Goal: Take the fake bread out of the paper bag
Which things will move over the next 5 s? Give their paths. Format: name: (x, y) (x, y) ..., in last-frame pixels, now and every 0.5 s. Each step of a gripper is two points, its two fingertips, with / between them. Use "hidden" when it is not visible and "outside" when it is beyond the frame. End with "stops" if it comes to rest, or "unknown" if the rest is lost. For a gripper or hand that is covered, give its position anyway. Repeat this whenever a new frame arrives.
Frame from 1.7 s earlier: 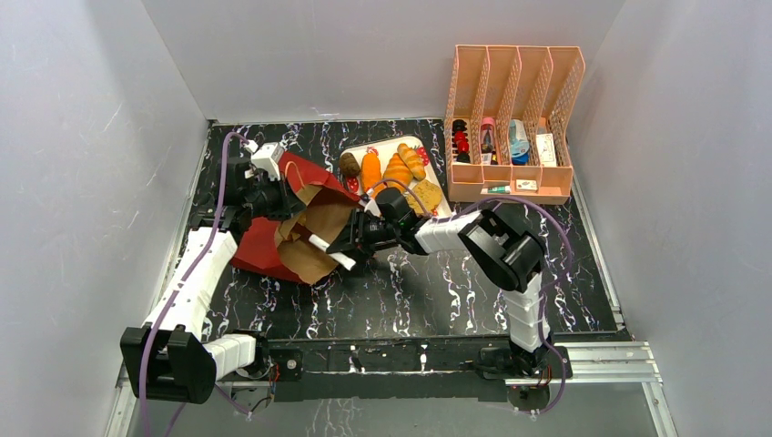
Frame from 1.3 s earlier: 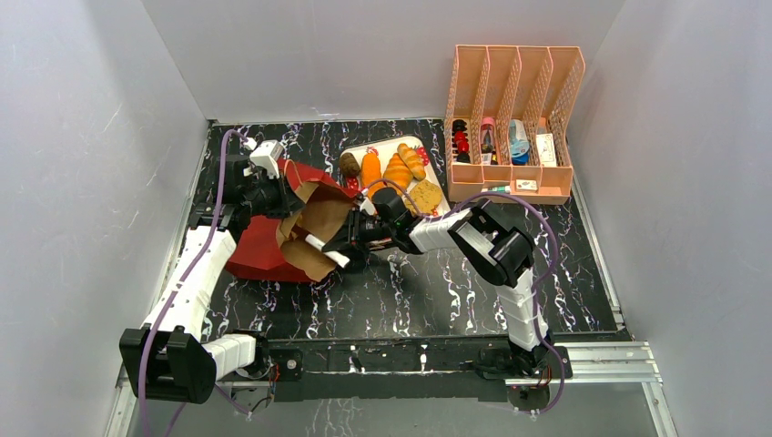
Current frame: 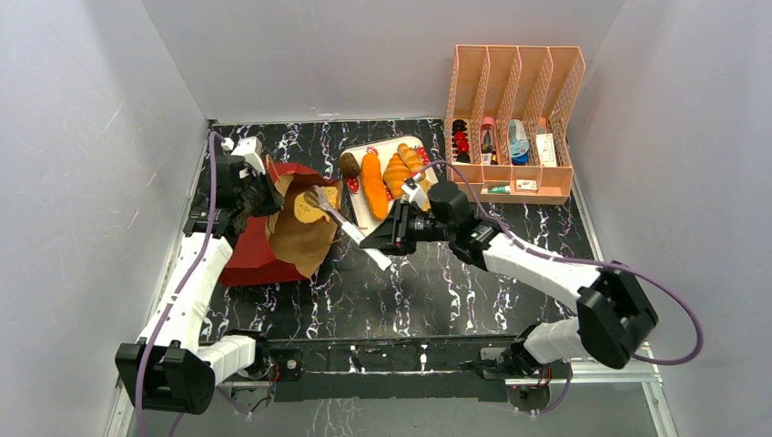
red paper bag: (282, 227) (280, 231) (289, 235) (299, 241) (306, 244) (313, 242) (320, 242) (320, 237) (323, 232) (321, 235) (323, 245)
metal tongs: (350, 228) (381, 212) (398, 200) (405, 198) (408, 201) (411, 202) (417, 207) (423, 207) (428, 210) (429, 208) (425, 219)
fake bread slice: (312, 205) (350, 186) (372, 176) (382, 177) (385, 179) (387, 180) (389, 184) (389, 190) (391, 193) (390, 197) (386, 201)
robot's left gripper: (282, 199)/(282, 199) (276, 199)/(276, 199) (284, 204)/(284, 204) (299, 216)/(299, 216) (304, 214)/(304, 214) (302, 211)/(302, 211) (301, 211)/(301, 211) (301, 207)/(301, 207) (298, 202)/(298, 202) (294, 211)/(294, 211) (294, 212)/(294, 212)
robot's right gripper: (361, 246)/(363, 248) (393, 231)/(395, 233) (408, 213)/(410, 216) (407, 211)/(409, 214) (415, 216)/(418, 221) (420, 220)/(423, 225) (427, 222)/(432, 227) (436, 220)/(441, 225) (441, 217)/(447, 222) (447, 210)/(453, 215) (452, 211)/(457, 215)

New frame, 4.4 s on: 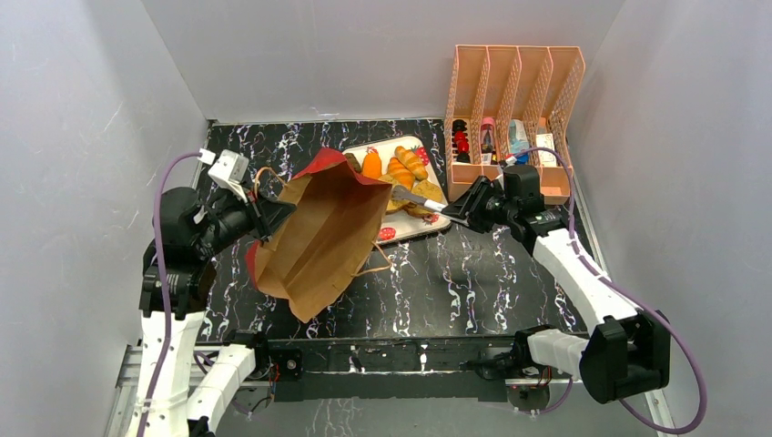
red paper bag: (321, 233) (323, 242) (317, 235) (299, 209) (291, 197) (287, 197) (291, 206) (296, 221) (297, 215) (292, 226) (284, 237)
metal tongs: (431, 205) (426, 216) (426, 219) (419, 207) (381, 212) (352, 215) (346, 213) (364, 247) (363, 248) (361, 250) (358, 253)
robot's left gripper: (295, 204)/(295, 204) (295, 215)/(295, 215) (286, 208)/(286, 208) (261, 190)/(261, 190) (252, 179)/(252, 179) (251, 184)/(251, 184) (253, 199)/(253, 199) (256, 216)/(256, 216) (261, 206)/(261, 206) (259, 209)/(259, 209) (246, 219)/(247, 213)
robot's right gripper: (443, 211)/(449, 216) (449, 209)/(456, 214) (453, 212)/(458, 215) (448, 196)/(453, 199) (387, 203)/(393, 203) (348, 207)/(354, 206) (326, 194)/(332, 192) (334, 220)/(340, 218) (343, 225)/(348, 223) (339, 226)/(347, 225) (324, 229)/(351, 222)

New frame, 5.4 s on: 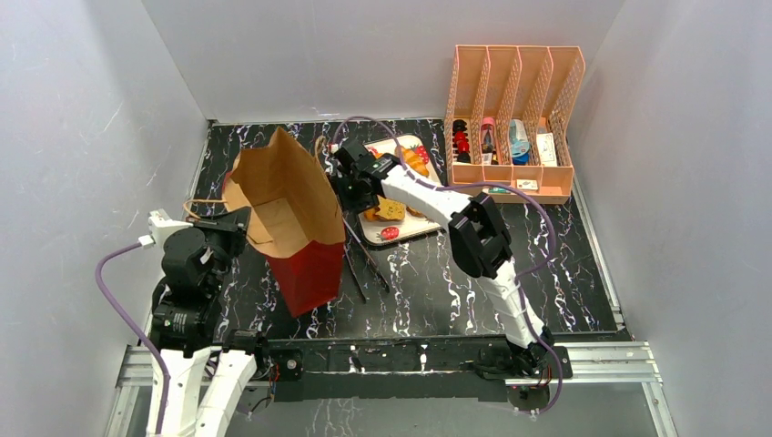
red paper bag: (288, 221) (296, 217) (292, 227) (279, 241) (299, 241) (300, 231) (300, 223) (300, 220) (302, 217) (300, 216) (295, 214)
robot's left gripper: (246, 208)/(246, 208) (262, 208)/(263, 206) (256, 217)/(260, 200) (248, 221)/(252, 208) (252, 214)/(252, 214) (254, 200)/(254, 200) (255, 196)/(255, 196) (256, 195)/(256, 195) (259, 192)/(259, 192) (261, 191)/(261, 191) (259, 199)/(263, 186)
robot's right gripper: (325, 220)/(353, 213) (337, 206)/(366, 199) (335, 211)/(364, 205) (331, 202)/(360, 195) (357, 197)/(388, 192) (373, 168)/(405, 167) (342, 202)/(374, 195) (327, 218)/(361, 208) (318, 218)/(352, 207) (313, 216)/(337, 208) (316, 201)/(316, 201)

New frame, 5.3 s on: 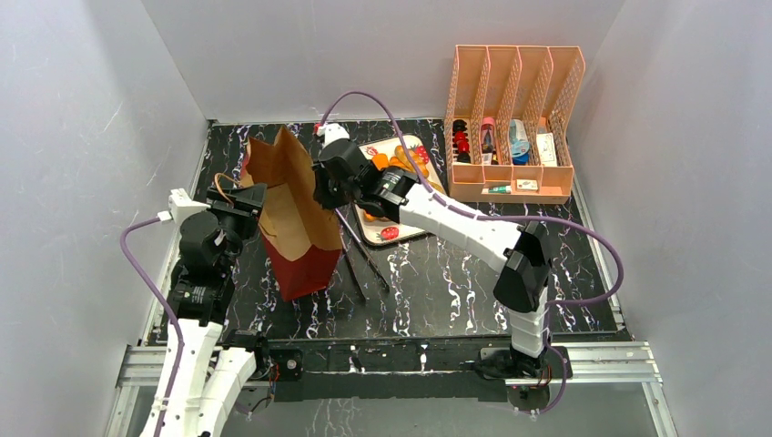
red paper bag: (293, 212) (282, 203) (282, 203) (286, 194) (290, 184) (285, 173) (279, 160) (280, 145) (287, 129) (290, 124) (289, 121)
robot's left gripper: (259, 200)/(263, 186) (248, 218)/(257, 195) (233, 221)/(239, 191) (254, 218)/(262, 186) (271, 224)/(281, 193) (293, 229)/(303, 199) (293, 218)/(303, 189) (298, 209)/(307, 182) (290, 210)/(299, 187) (279, 213)/(289, 190) (275, 211)/(285, 187)
robot's right gripper: (314, 198)/(314, 198) (307, 184)/(307, 184) (310, 185)/(310, 185) (312, 182)/(312, 182) (312, 174)/(312, 174) (312, 168)/(312, 168) (305, 152)/(305, 152) (304, 141)/(304, 141) (310, 125)/(310, 125) (316, 121)/(316, 121) (317, 119)/(317, 119)

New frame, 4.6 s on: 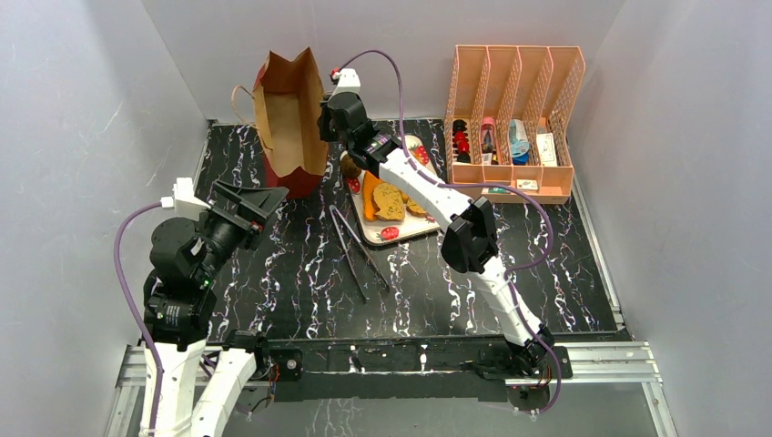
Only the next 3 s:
red paper bag: (291, 123) (288, 121) (292, 124) (300, 127) (307, 133) stops
robot's left gripper: (275, 212)/(286, 188) (274, 208)/(284, 184) (272, 207)/(280, 182) (270, 201)/(280, 176) (270, 200)/(280, 174) (236, 180)/(252, 150) (214, 164)/(240, 135)
robot's right gripper: (317, 120)/(317, 120) (317, 112)/(317, 112) (321, 117)/(321, 117) (325, 111)/(332, 112) (322, 113)/(333, 113) (323, 108)/(343, 108) (353, 109)/(390, 107)

